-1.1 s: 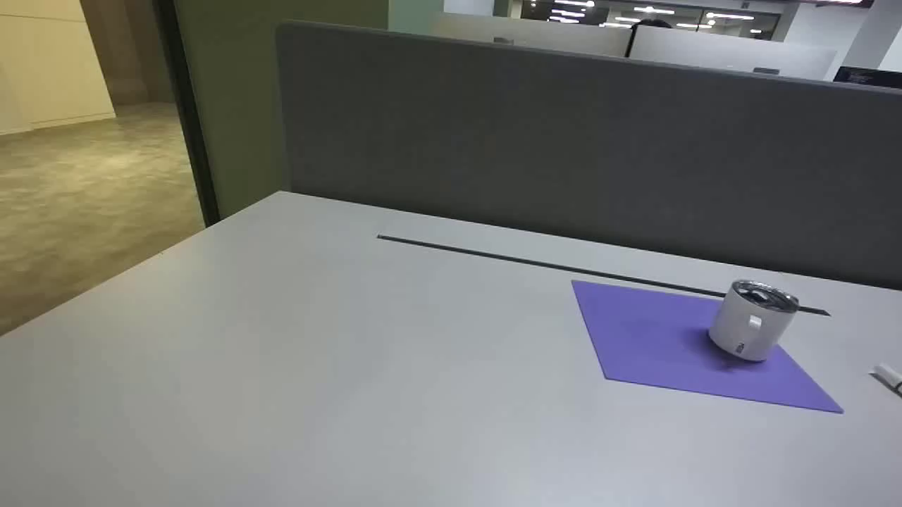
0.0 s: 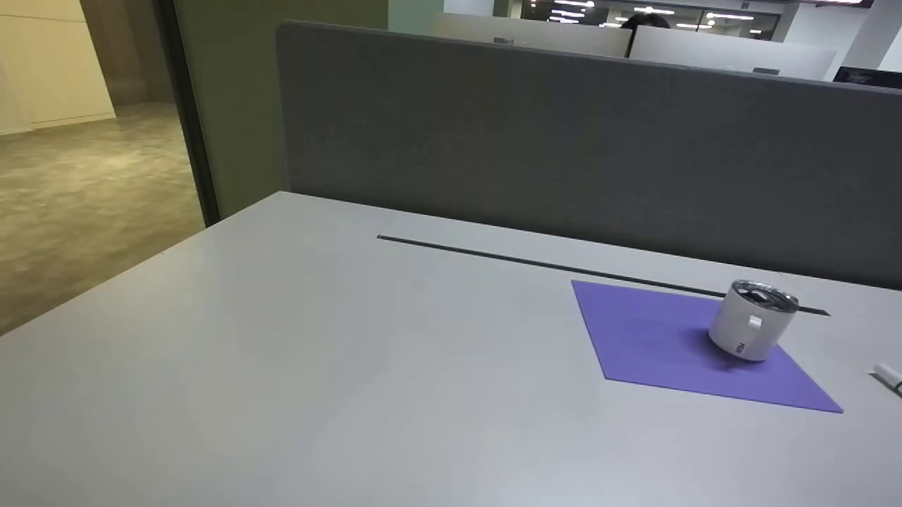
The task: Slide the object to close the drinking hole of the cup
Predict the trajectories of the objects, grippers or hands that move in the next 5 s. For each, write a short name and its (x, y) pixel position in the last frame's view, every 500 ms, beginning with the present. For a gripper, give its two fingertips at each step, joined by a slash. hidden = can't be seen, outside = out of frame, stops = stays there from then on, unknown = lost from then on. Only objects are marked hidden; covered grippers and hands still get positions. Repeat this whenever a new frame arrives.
black robot gripper: outside (834, 165)/(881, 165) (788, 189)/(805, 191) (780, 191)/(788, 194) (775, 210)/(782, 212) (764, 258)/(771, 261) (752, 292)/(759, 294) (745, 295)/(752, 297) (749, 291)/(756, 294) (759, 269)/(770, 272) (798, 219)/(829, 226)

